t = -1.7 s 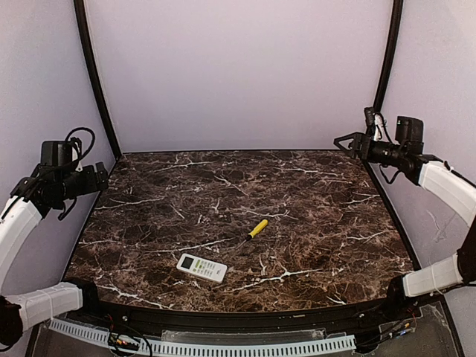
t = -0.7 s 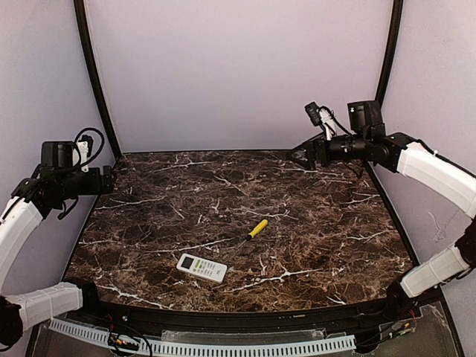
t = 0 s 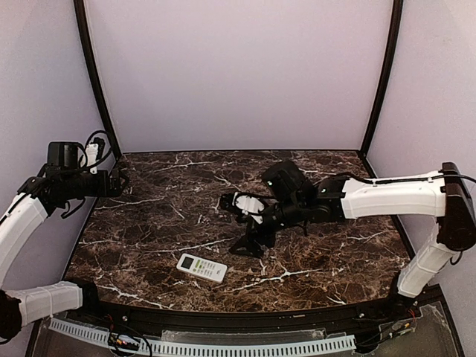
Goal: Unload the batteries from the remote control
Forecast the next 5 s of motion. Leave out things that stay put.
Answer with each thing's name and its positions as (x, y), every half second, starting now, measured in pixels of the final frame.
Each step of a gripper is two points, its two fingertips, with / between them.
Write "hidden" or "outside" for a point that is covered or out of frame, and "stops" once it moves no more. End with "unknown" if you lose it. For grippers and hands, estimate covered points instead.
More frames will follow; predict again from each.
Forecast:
white remote control: (202, 268) (202, 268) (202, 268) (202, 268) (201, 268) (202, 267) (211, 246) (228, 219) (237, 212) stops
robot's left gripper: (103, 179)/(128, 180) (103, 178)/(128, 179) (104, 178)/(129, 178) (104, 178)/(129, 178) (104, 178)/(129, 178) (104, 177)/(129, 178) (110, 179)/(134, 180) (105, 168)/(130, 164) (157, 169)/(174, 180) (160, 157)/(174, 176) (174, 169)/(178, 198)
robot's right gripper: (231, 252)/(237, 222) (210, 277)/(219, 246) (206, 281)/(218, 252) (210, 281)/(219, 260) (209, 281)/(216, 265) (210, 281)/(216, 265) (215, 254)/(223, 237) (237, 235)/(246, 220) (250, 224)/(257, 213) (251, 220)/(251, 213) (259, 218)/(253, 215)

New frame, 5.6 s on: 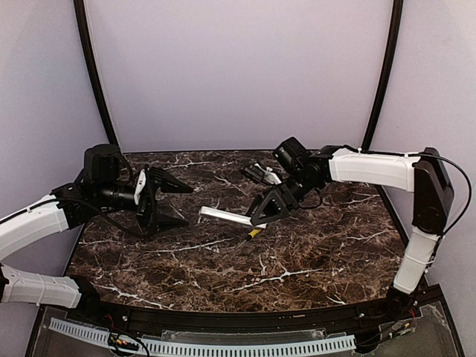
white remote control: (233, 218) (221, 227) (216, 230) (215, 228) (215, 225) (215, 217) (216, 199) (220, 178) (203, 167) (212, 178) (218, 176)
white battery cover: hidden (243, 236) (242, 237) (240, 237) (240, 233) (239, 223) (240, 202) (242, 181) (224, 169) (233, 182) (240, 179)
robot's left gripper: (192, 191)/(188, 223) (200, 209)/(195, 236) (204, 219)/(200, 238) (206, 225)/(205, 232) (205, 222)/(204, 228) (205, 218)/(205, 224) (205, 203)/(205, 208) (216, 185)/(218, 187) (196, 167)/(198, 167) (207, 180)/(208, 179) (211, 178)/(211, 176)
robot's right gripper: (252, 223)/(245, 224) (239, 233)/(232, 235) (235, 233)/(228, 237) (234, 233)/(228, 237) (234, 227)/(228, 231) (241, 204)/(237, 199) (249, 188)/(258, 176) (260, 174)/(275, 164) (262, 175)/(279, 167) (256, 178)/(273, 174) (243, 178)/(256, 179)

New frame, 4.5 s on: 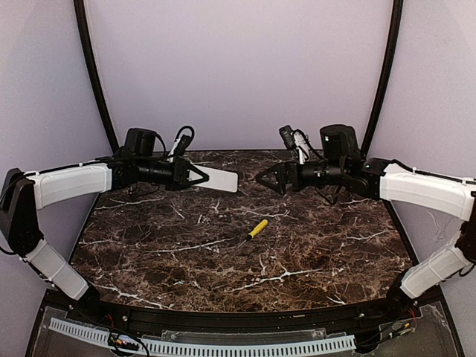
white remote control: (211, 178) (217, 176) (220, 176) (221, 176) (222, 177) (221, 177) stops
white battery cover: (232, 182) (240, 179) (243, 179) (244, 179) (245, 180) (245, 181) (244, 181) stops
robot's right gripper: (257, 178)/(274, 172) (245, 178)/(258, 180) (238, 174)/(246, 175) (238, 175)/(242, 177) (236, 177)/(240, 179) (237, 178)/(239, 179) (237, 178)/(238, 179) (237, 179)/(237, 180) (233, 183)/(236, 186) (235, 183)/(243, 185) (236, 186)/(243, 188)

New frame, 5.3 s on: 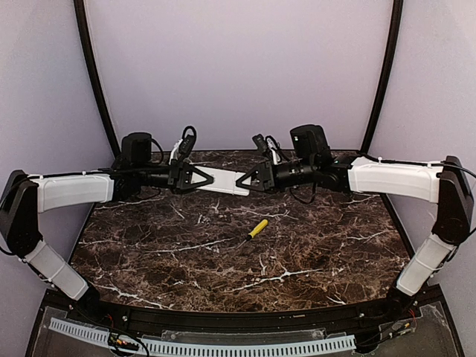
robot's right gripper: (237, 184)/(241, 185) (237, 184)/(241, 185) (234, 186)/(243, 188) (237, 186)/(245, 187) (240, 185)/(246, 186) (240, 185)/(248, 186) (240, 185)/(251, 186) (240, 185)/(247, 186) (240, 188)/(245, 189) stops

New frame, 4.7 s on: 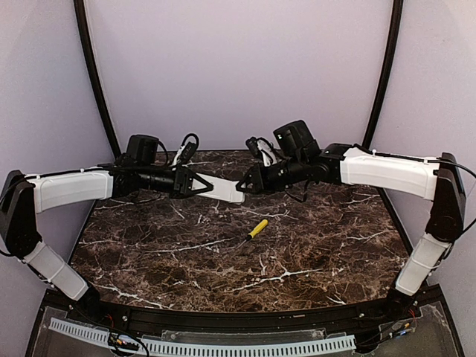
white remote control: (216, 187) (217, 188) (217, 189) (217, 189) (215, 189) (214, 189) (214, 189) (215, 189) (216, 188) (222, 180) (224, 178)
white battery cover: (237, 192) (239, 192) (242, 193) (254, 189) (282, 194) (308, 210) (326, 227) stops
robot's left gripper: (210, 189)/(212, 188) (211, 189)/(212, 188) (211, 189)/(212, 188) (211, 189)/(212, 188) (208, 189)/(210, 188) (207, 190)/(209, 190) (207, 190)/(209, 189) (207, 189)/(209, 189) (208, 189)/(210, 188) (214, 181)/(215, 180) (217, 179)/(216, 178)
robot's right gripper: (237, 188)/(242, 188) (237, 188)/(239, 189) (237, 190)/(239, 190) (250, 184)/(252, 184) (279, 188)/(282, 187) (312, 209)/(315, 208) (324, 223)/(327, 220) (319, 229)/(327, 223) (295, 211)/(315, 205) (265, 186)/(278, 188) (250, 180)/(254, 179)

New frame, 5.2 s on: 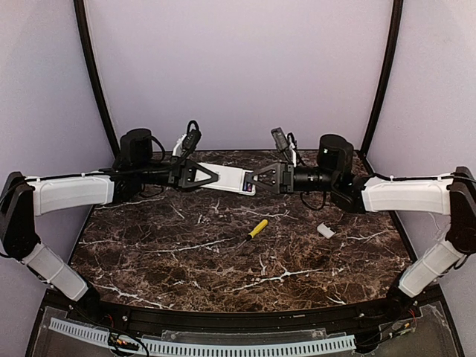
white remote control: (225, 178) (225, 179) (226, 184) (238, 190) (243, 205) (240, 205) (237, 206) (235, 207) (236, 207) (228, 207) (219, 206)
robot's left gripper: (218, 180)/(217, 179) (218, 180)/(217, 179) (217, 184)/(215, 182) (195, 166)/(199, 183) (213, 182)/(209, 199) (228, 190)/(225, 199) (234, 204)/(233, 210) (237, 209)/(236, 214) (237, 211)/(237, 213) (230, 216)/(230, 218) (219, 209)/(221, 212)
robot's right gripper: (246, 179)/(248, 178) (244, 182)/(244, 182) (243, 186)/(243, 186) (259, 189)/(259, 189) (264, 201)/(264, 200) (262, 200)/(261, 199) (257, 200)/(256, 199) (255, 204)/(254, 203) (255, 205)/(253, 202) (266, 189)/(268, 177) (274, 185)/(295, 184)

